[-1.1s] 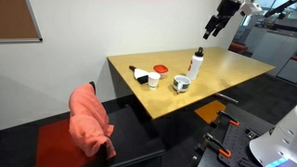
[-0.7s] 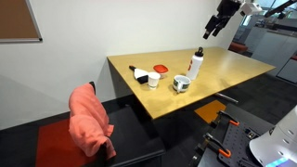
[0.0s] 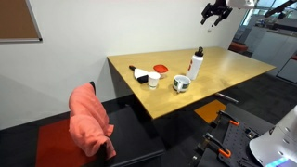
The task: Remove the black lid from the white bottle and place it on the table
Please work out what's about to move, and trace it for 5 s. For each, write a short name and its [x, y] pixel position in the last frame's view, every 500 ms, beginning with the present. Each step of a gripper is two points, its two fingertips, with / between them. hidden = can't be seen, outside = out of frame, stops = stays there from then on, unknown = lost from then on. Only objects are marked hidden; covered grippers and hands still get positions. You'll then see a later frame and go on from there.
black bottle lid: [200, 52] [200, 52] [200, 52] [200, 52] [200, 52] [200, 52] [200, 52] [200, 52] [200, 52] [200, 49] [200, 44]
gripper: [214, 24]/[202, 23] [215, 36]/[202, 36] [214, 37]/[201, 35] [211, 40]/[199, 36] [208, 43]/[197, 40] [210, 47]/[199, 45] [209, 49]/[198, 46] [205, 51]/[196, 49] [201, 51]/[198, 50] [201, 50]/[199, 49] [201, 44]/[200, 44]

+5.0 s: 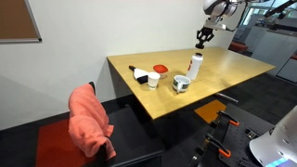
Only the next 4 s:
black bottle lid: [200, 44] [193, 44] [185, 45] [182, 49] [179, 52] [175, 57] [174, 63] [173, 68] [172, 71]
gripper: [201, 44]/[200, 44] [196, 40]/[195, 39] [186, 44]/[184, 44] [182, 49]/[181, 49] [180, 51]/[179, 50] [174, 58]/[173, 57] [170, 62]/[169, 62] [171, 64]/[169, 64] [173, 60]/[166, 58]

